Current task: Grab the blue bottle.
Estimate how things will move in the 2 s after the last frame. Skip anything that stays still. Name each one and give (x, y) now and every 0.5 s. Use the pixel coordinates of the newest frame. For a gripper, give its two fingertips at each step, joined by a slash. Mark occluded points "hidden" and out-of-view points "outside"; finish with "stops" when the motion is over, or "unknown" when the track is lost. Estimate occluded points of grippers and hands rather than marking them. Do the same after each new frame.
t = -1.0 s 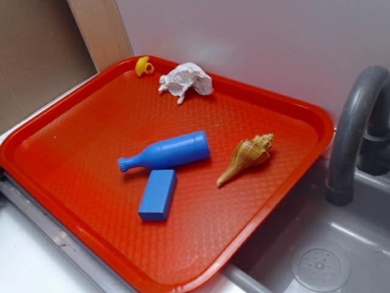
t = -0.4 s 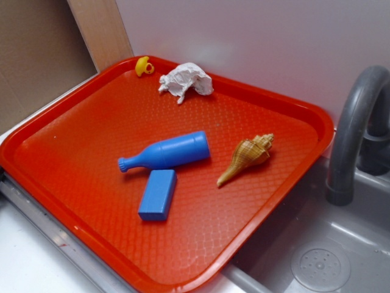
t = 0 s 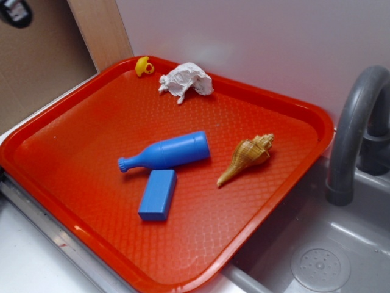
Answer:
blue plastic bottle: (167, 153) (167, 153) (167, 153) (164, 154) (159, 157)
robot's right gripper: (12, 16)/(31, 24) (113, 52)/(134, 73) (158, 102)/(180, 128) (173, 143)/(191, 165) (188, 153)/(203, 175)

